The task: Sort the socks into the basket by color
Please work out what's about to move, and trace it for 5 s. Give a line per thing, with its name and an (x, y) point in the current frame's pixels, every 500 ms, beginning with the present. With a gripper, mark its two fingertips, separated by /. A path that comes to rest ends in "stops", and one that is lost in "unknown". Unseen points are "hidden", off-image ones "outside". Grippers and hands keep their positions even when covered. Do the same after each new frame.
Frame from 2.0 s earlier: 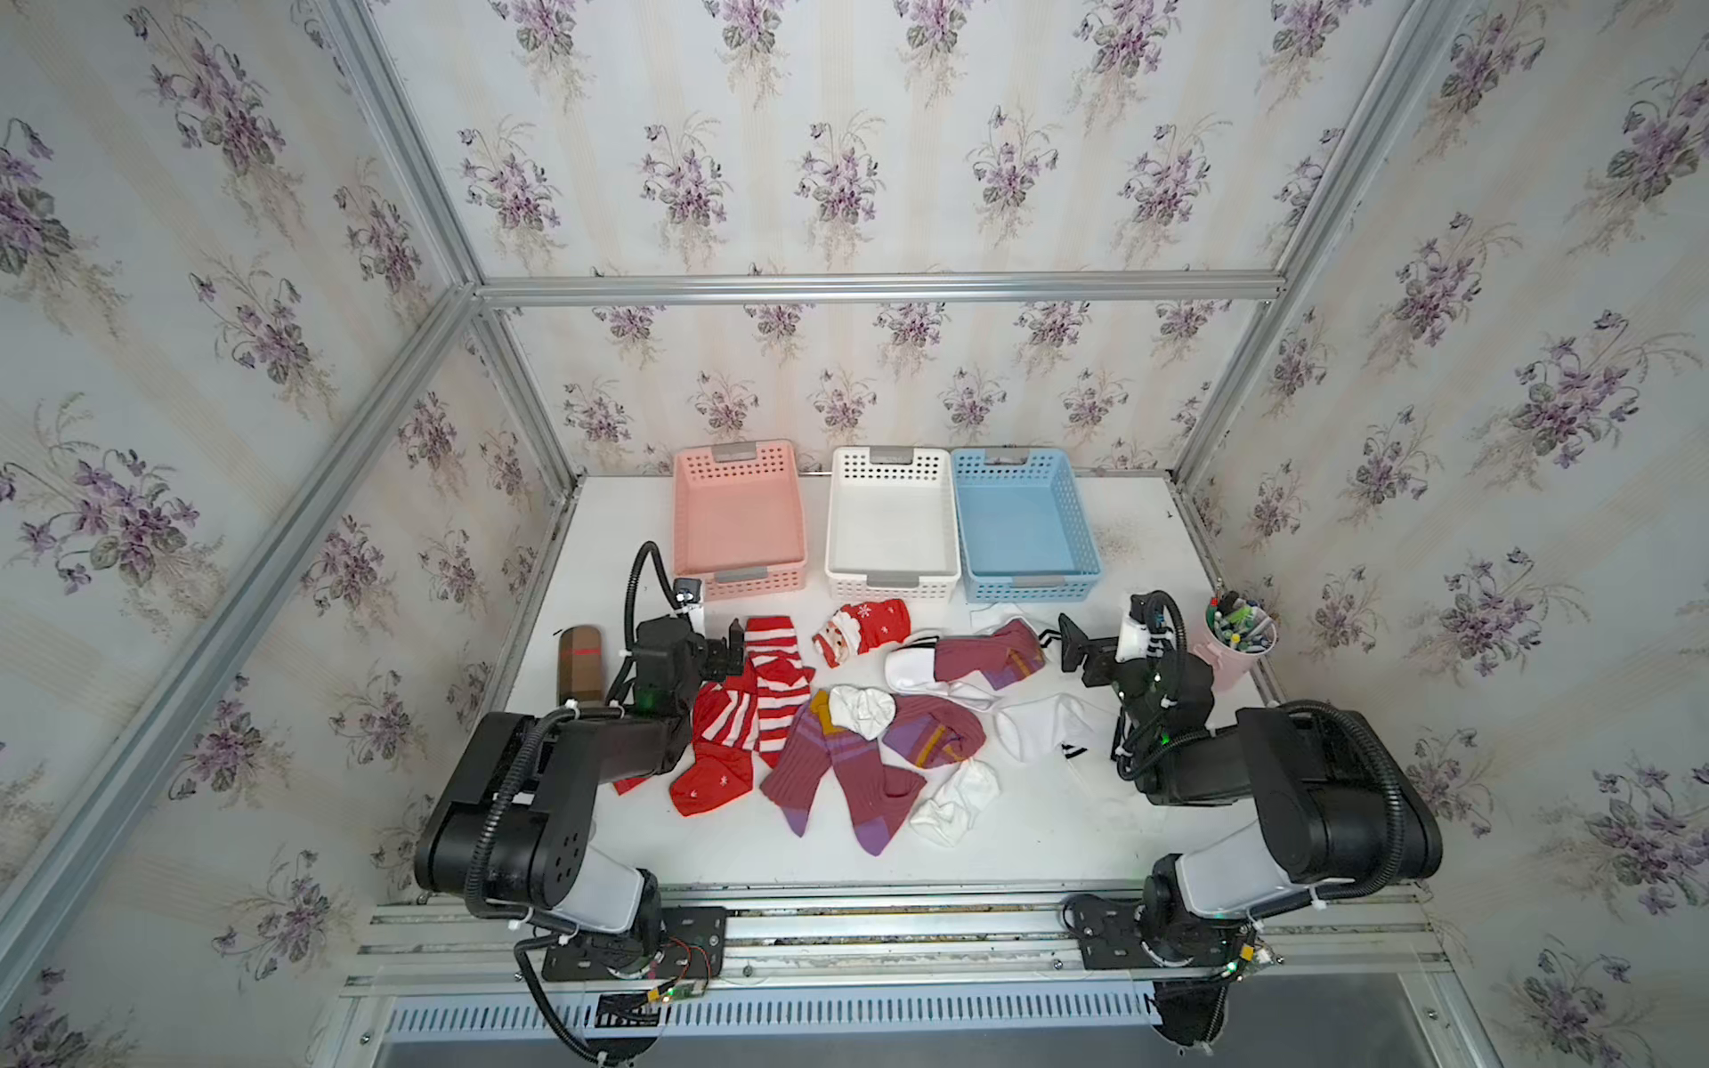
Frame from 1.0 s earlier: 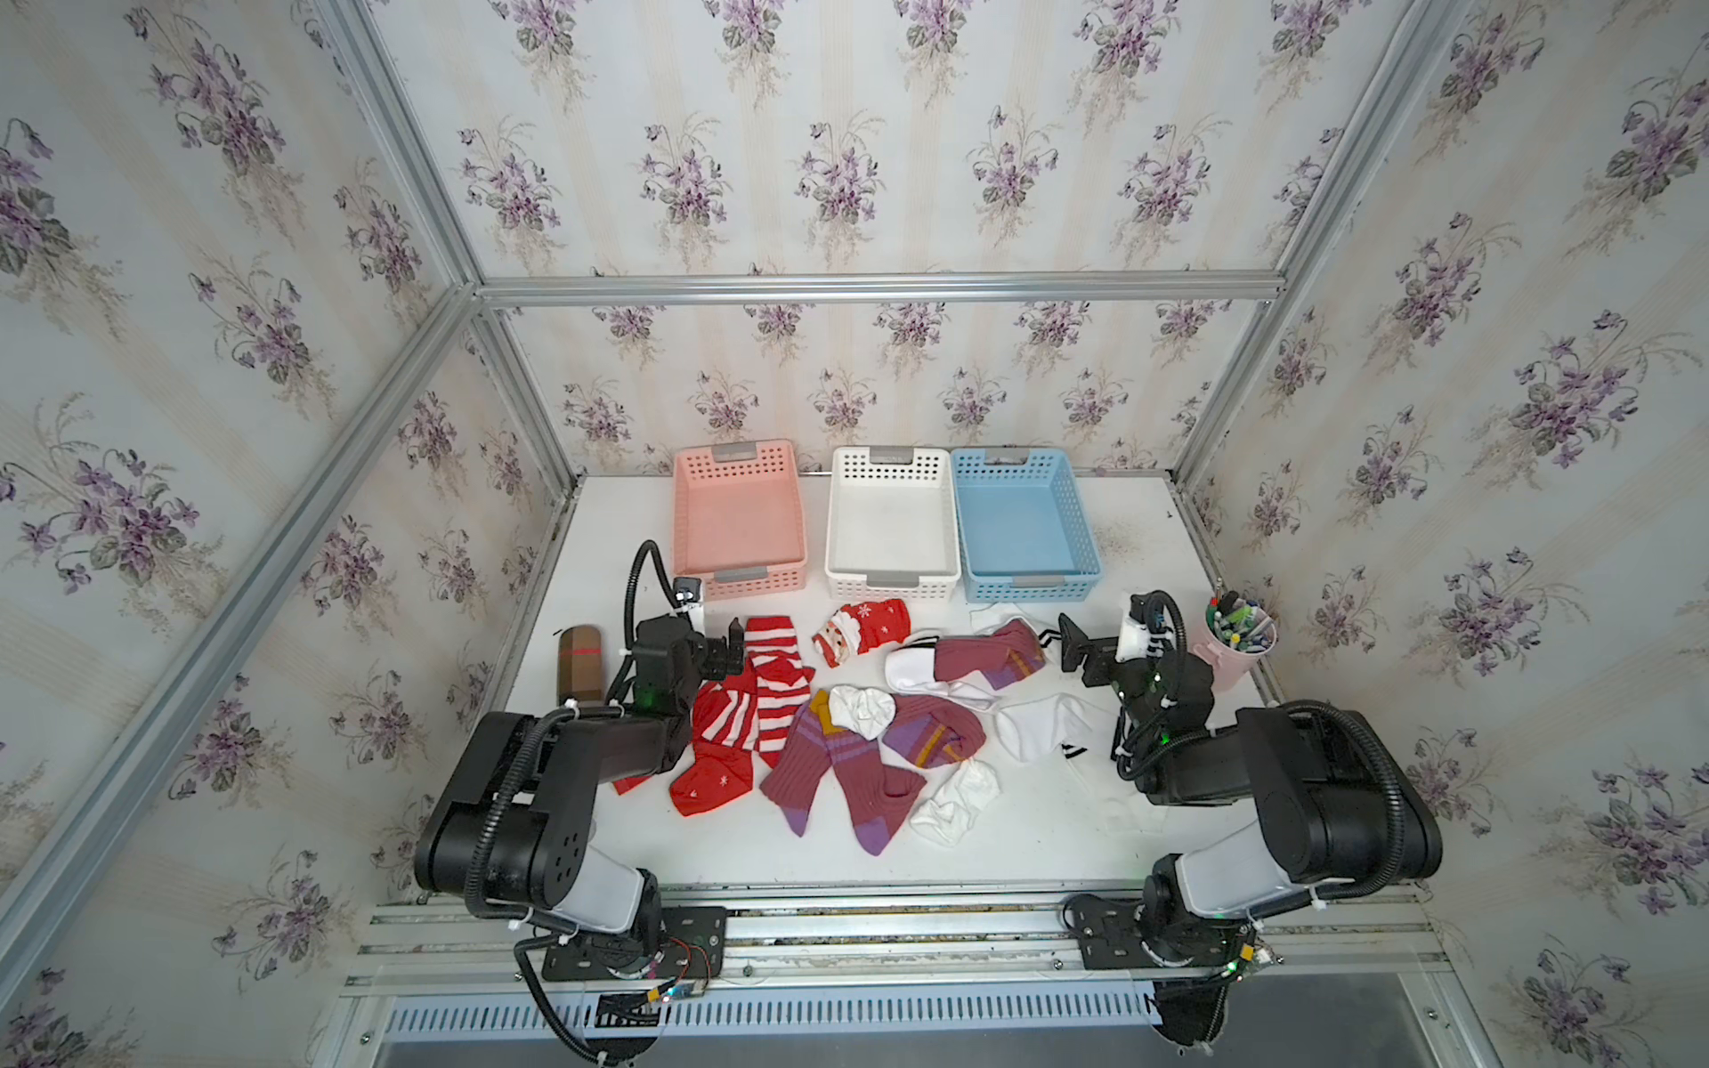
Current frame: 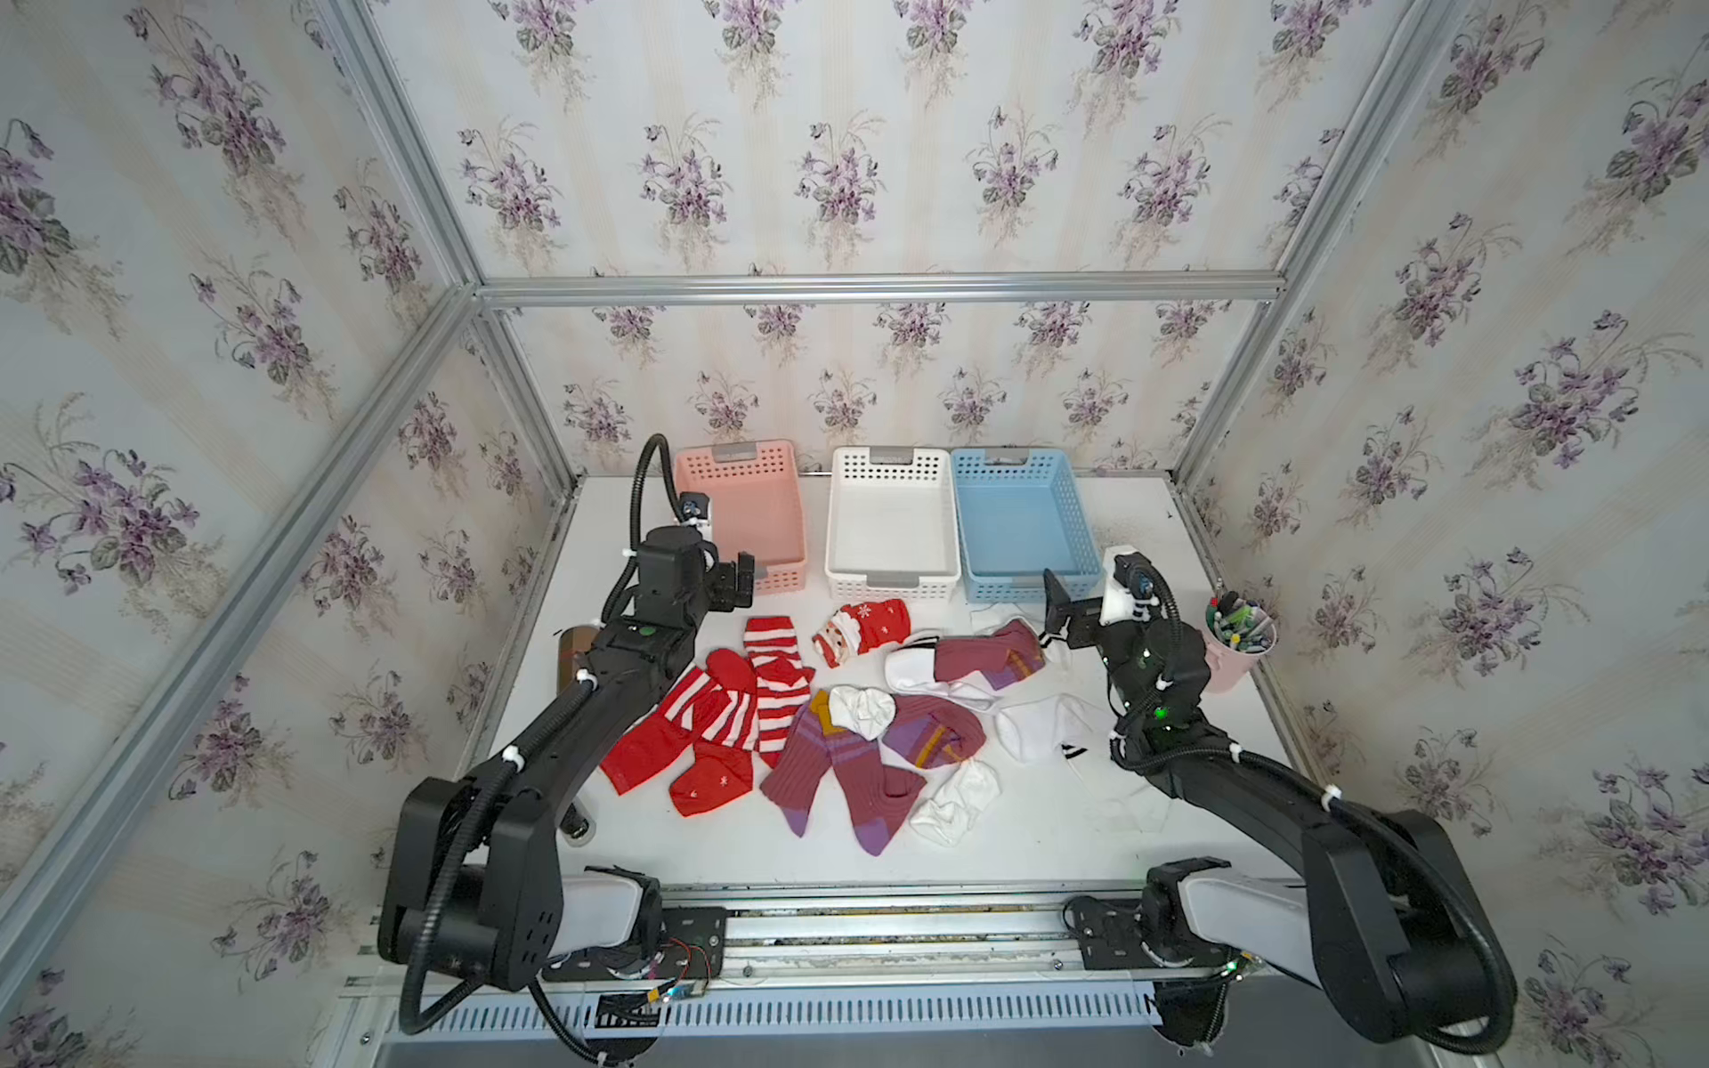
white sock: (860, 710) (860, 710) (860, 710) (860, 710) (860, 710) (860, 710) (857, 707) (828, 601) (863, 491) (874, 528) (886, 542)
left gripper: (748, 555)/(748, 587) (758, 535)/(758, 570) (774, 550)/(774, 585) (785, 584)/(785, 622) (787, 598)/(787, 636) (784, 598)/(784, 637) (780, 603)/(780, 644) (788, 617)/(782, 660) (793, 625)/(785, 667) (797, 627)/(789, 669) (810, 635)/(798, 677)
right gripper: (1047, 571)/(1049, 619) (1032, 525)/(1036, 566) (968, 568)/(983, 605) (891, 659)/(910, 693) (864, 708)/(885, 739) (857, 712)/(875, 736) (852, 710)/(860, 721) (838, 601)/(844, 611) (868, 497)/(871, 507) (876, 478)/(878, 505) (886, 482)/(893, 519)

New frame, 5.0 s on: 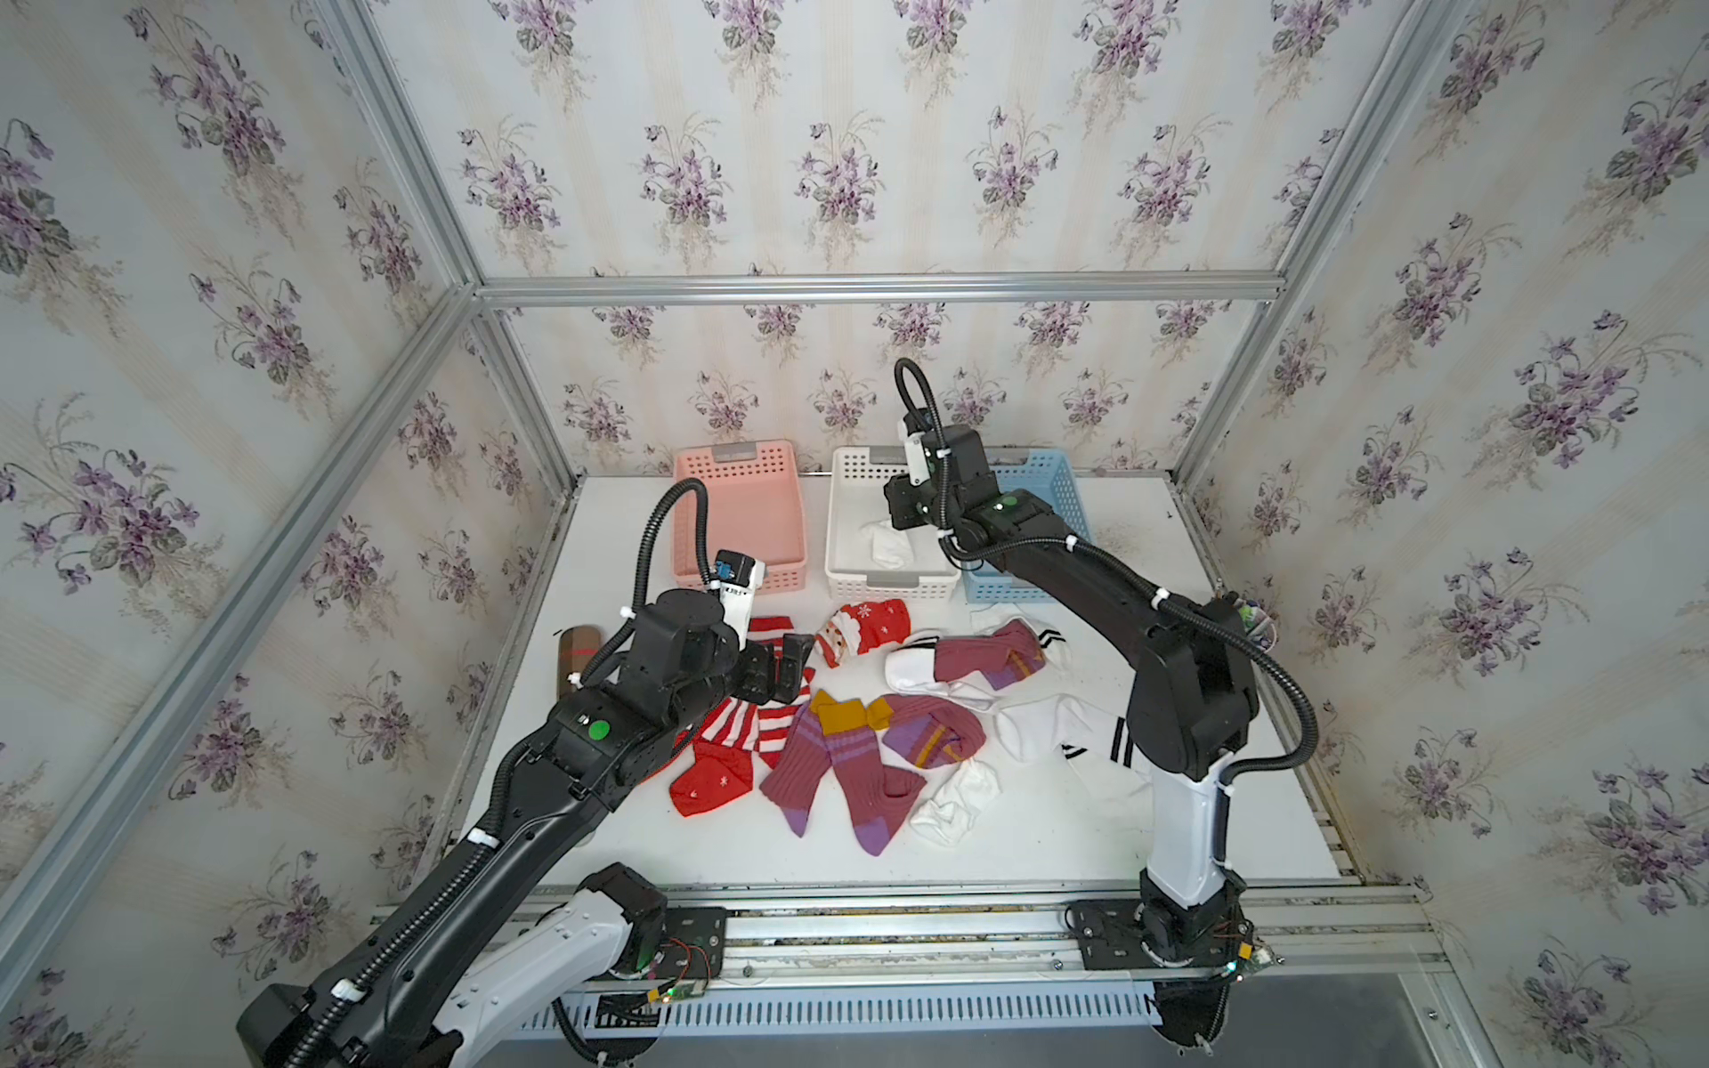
white sock: (953, 798) (953, 798) (953, 798) (953, 798) hidden hidden hidden (992, 717) (966, 615) (944, 536) (937, 519)
left gripper: (812, 635)/(798, 678) (865, 713)/(847, 755) (921, 792)/(903, 826) (974, 797)/(961, 829) (982, 794)/(970, 820) (977, 797)/(972, 810) (982, 784)/(977, 794) (987, 727)/(983, 737) (960, 628)/(958, 639) (941, 542)/(938, 554) (938, 508)/(934, 526)
right gripper: (887, 483)/(894, 521) (913, 523)/(928, 558) (962, 524)/(972, 562) (1000, 540)/(1008, 578) (1018, 542)/(1024, 582) (1023, 543)/(1028, 583) (1025, 549)/(1029, 588) (1025, 567)/(1031, 605) (1025, 580)/(1031, 620) (1022, 587)/(1029, 626) (1013, 591)/(1022, 629)

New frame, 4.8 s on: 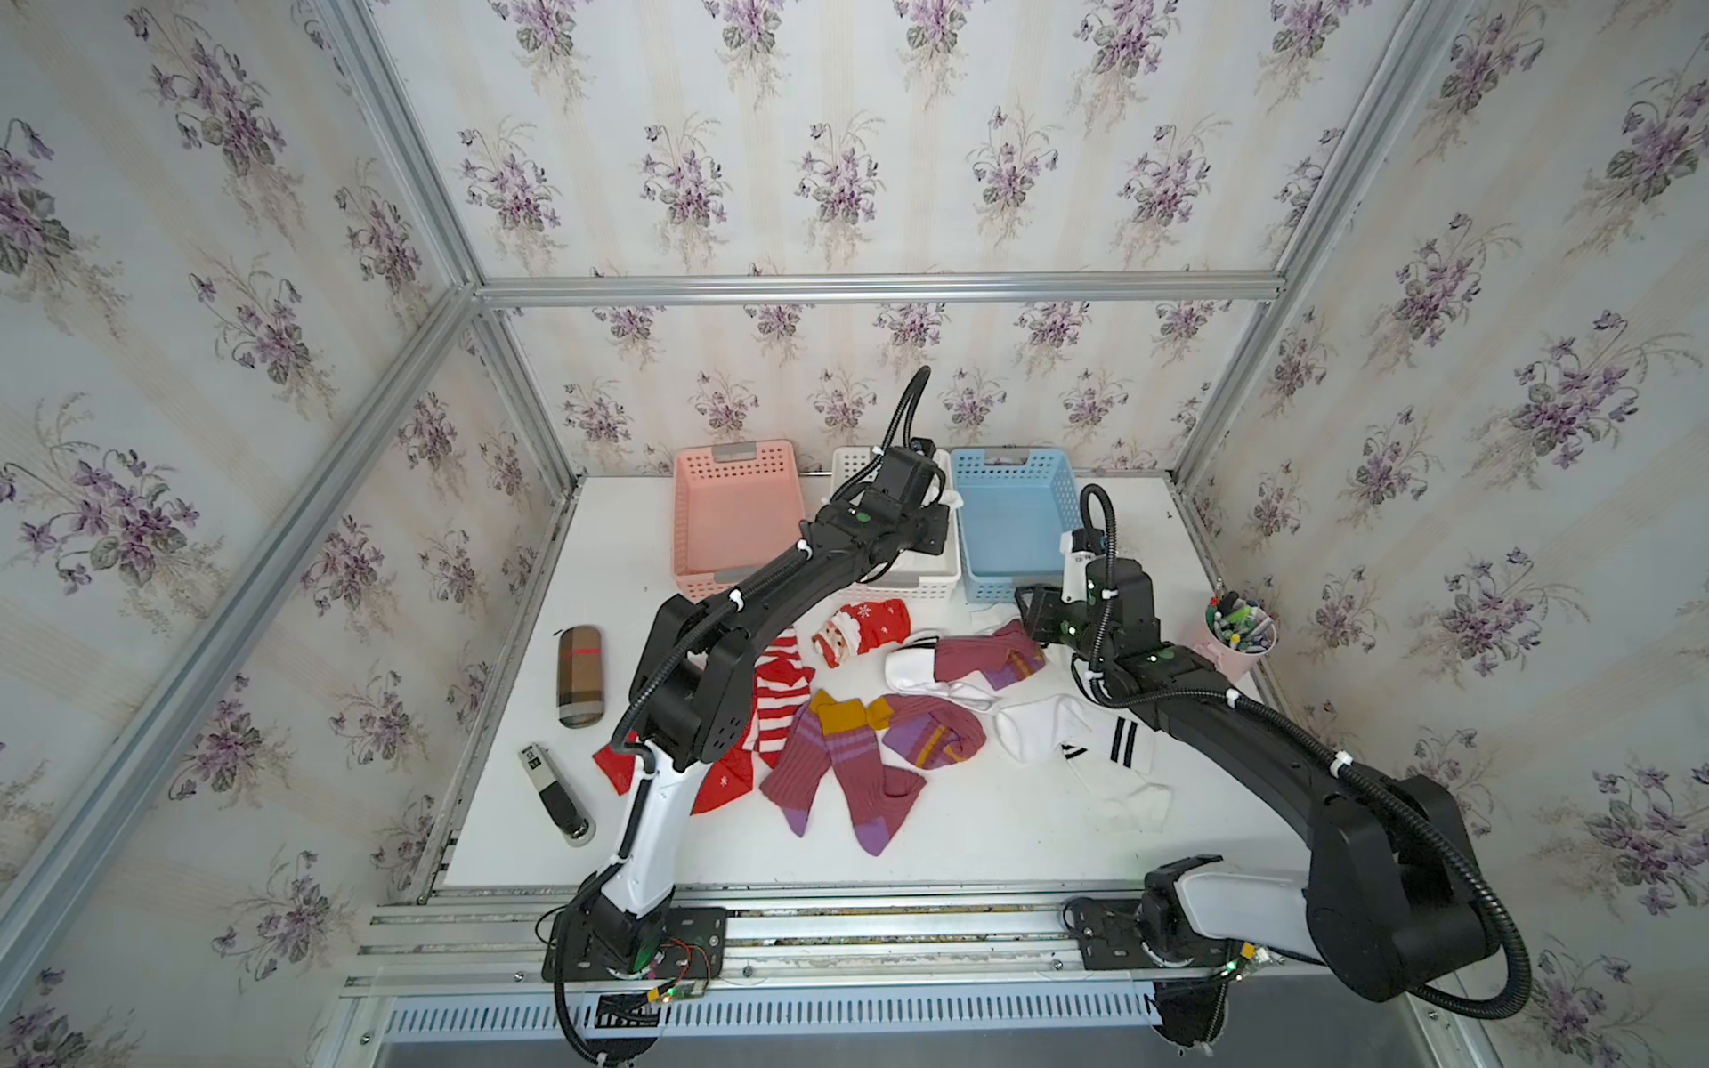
white sock: (943, 507) (928, 535) (916, 557) stops
purple sock with yellow cuff: (924, 729) (924, 729) (924, 729) (924, 729) (924, 729) (924, 729) (923, 730) (920, 730) (919, 716) (931, 672) (956, 618)
left gripper: (943, 510)/(940, 523) (931, 506)/(925, 531) (916, 507)/(908, 542) (878, 563)/(870, 599) (845, 614)/(837, 651) (836, 629)/(828, 666) (837, 630)/(829, 667) (838, 630)/(830, 667) stops
right gripper: (1017, 590)/(1025, 627) (1007, 592)/(1018, 630) (997, 594)/(1010, 634) (965, 619)/(979, 658) (929, 674)/(948, 710) (923, 703)/(942, 737) (933, 710)/(945, 736) (941, 710)/(948, 725) (938, 687)/(943, 699) (947, 637)/(953, 648) (969, 578)/(973, 589)

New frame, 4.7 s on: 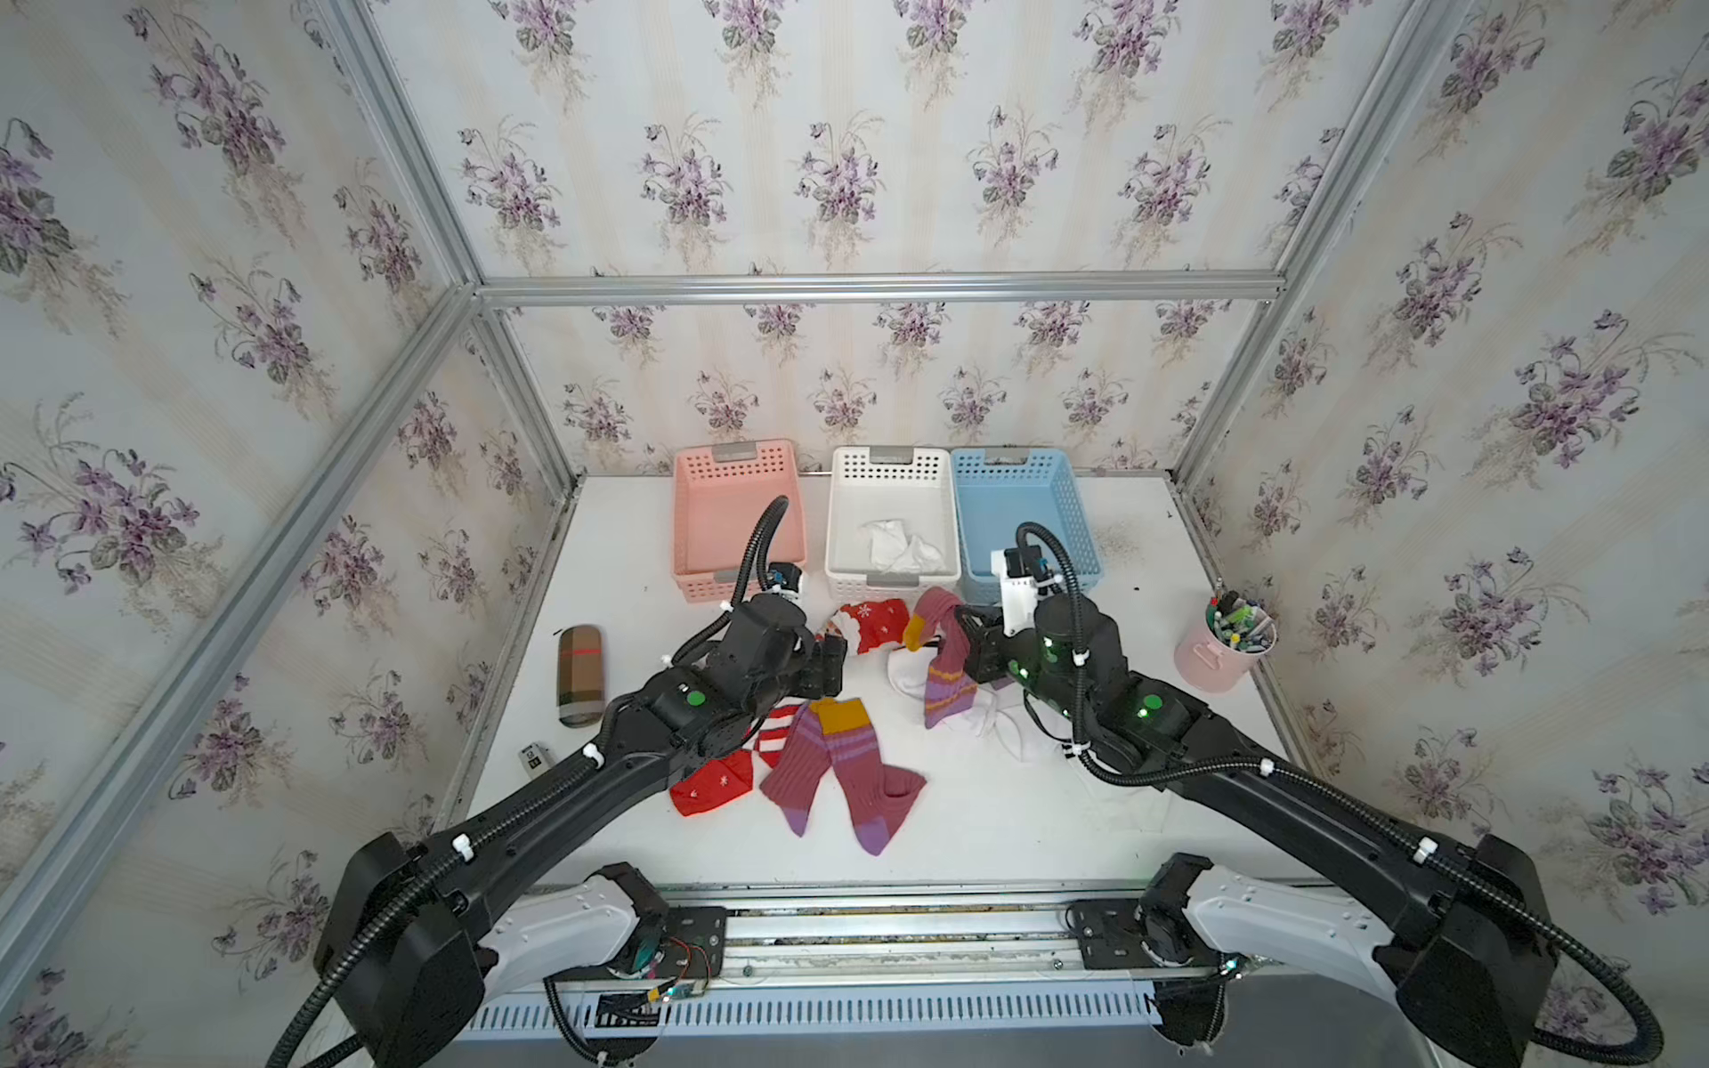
purple sock with yellow cuff: (940, 649) (967, 597) (993, 546) (1013, 506) (1006, 514) (998, 521) stops
left gripper: (846, 638)/(836, 676) (846, 642)/(836, 680) (846, 646)/(836, 685) (845, 652)/(835, 692) (838, 667)/(829, 707) (832, 682)/(823, 722) (830, 695)/(822, 735) (836, 702)/(828, 742) (846, 710)/(836, 748) (854, 708)/(846, 740) (857, 711)/(852, 731)
right gripper: (956, 611)/(961, 622) (977, 556)/(980, 567) (998, 501)/(1000, 511) (1013, 462)/(1014, 475) (1006, 492)/(1009, 513) (998, 522)/(1004, 551) (990, 548)/(998, 583) (980, 571)/(991, 606) stops

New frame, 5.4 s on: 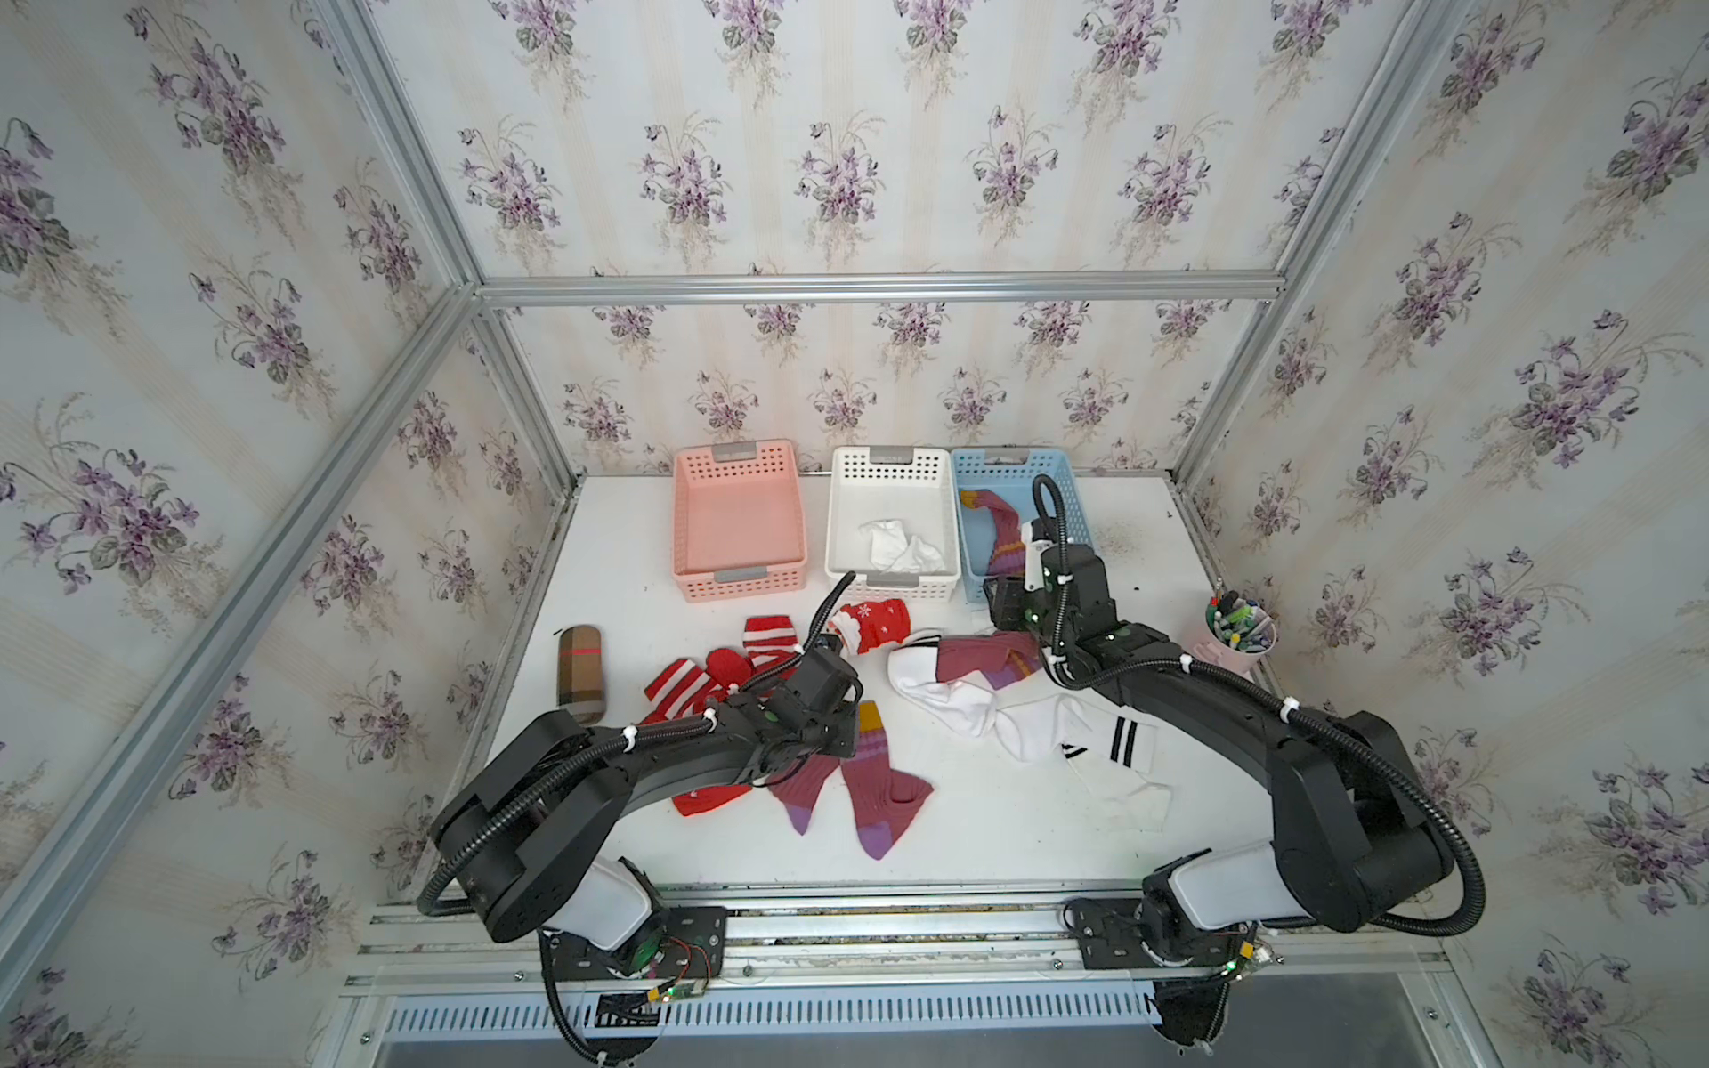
purple sock with yellow cuff: (879, 785) (881, 774) (879, 726) (913, 630) (963, 546) (990, 509) (1002, 502) (1003, 507) (998, 521) stops
left gripper: (860, 713)/(857, 724) (873, 697)/(871, 708) (894, 641)/(892, 651) (943, 558)/(940, 569) (987, 474)/(984, 485) (1009, 436)/(1007, 446) (1017, 428)/(1016, 436) (1021, 428)/(1017, 445) (1024, 433)/(1013, 465) (1013, 451)/(998, 493) (952, 514)/(941, 554)
right gripper: (985, 582)/(993, 617) (988, 587)/(999, 622) (999, 582)/(1009, 622) (1004, 585)/(1017, 627) (1012, 589)/(1025, 631) (1016, 595)/(1029, 638) (1019, 603)/(1030, 646) (1020, 606)/(1031, 649) (1020, 606)/(1031, 649) (1016, 609)/(1027, 651) (997, 626)/(1010, 661)

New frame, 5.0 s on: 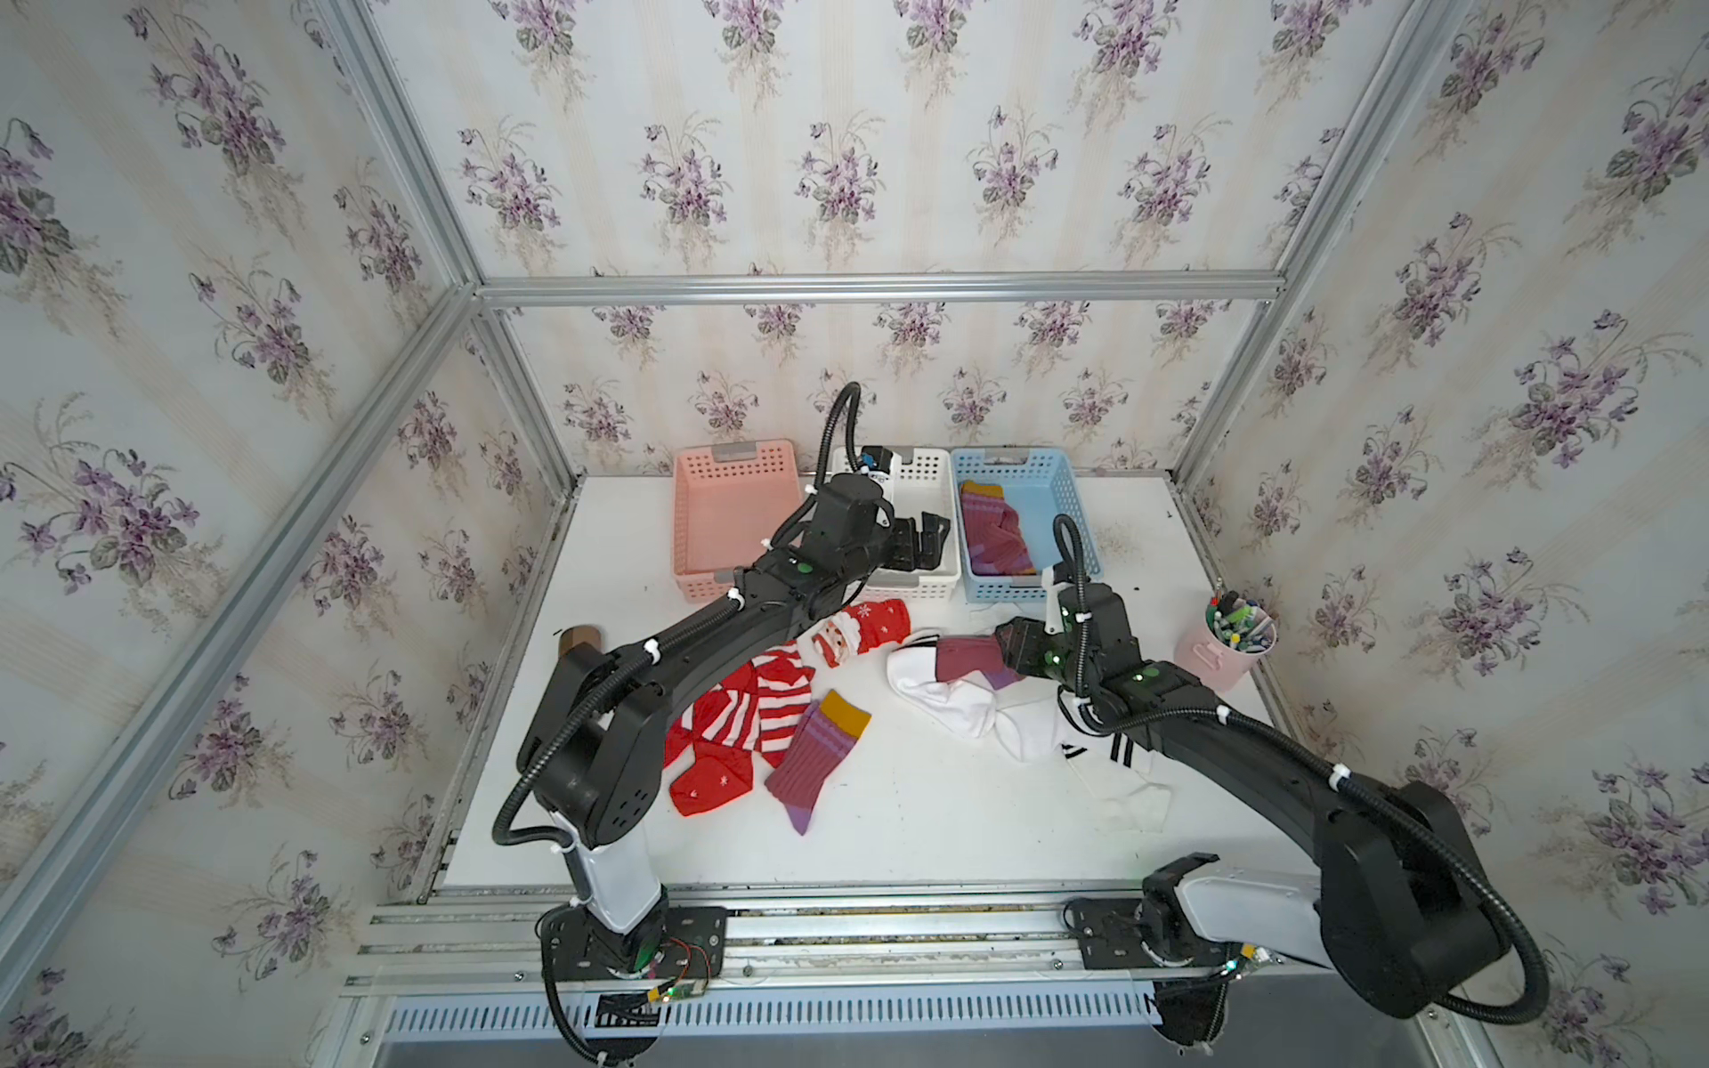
purple sock with yellow cuff: (991, 654) (991, 654) (991, 654) (988, 643) (986, 632) (989, 578) (1001, 531) (1017, 491) (1009, 503) stops
left gripper: (948, 518)/(937, 558) (887, 595)/(879, 633) (871, 601)/(863, 641) (869, 603)/(863, 643) (868, 606)/(863, 646) (868, 608)/(861, 648) (864, 614)/(856, 654) (857, 622)/(849, 662) (851, 626)/(843, 666) (850, 655)/(841, 695) (851, 696)/(841, 736)
right gripper: (996, 627)/(1009, 662) (985, 627)/(996, 659) (993, 635)/(999, 654) (998, 620)/(1002, 635) (1003, 605)/(1006, 617) (1012, 553)/(1014, 564) (1022, 501)/(1024, 512) (1033, 451)/(1033, 462) (1023, 447)/(1023, 474) (1024, 474)/(1025, 507) (1029, 517)/(1033, 551)

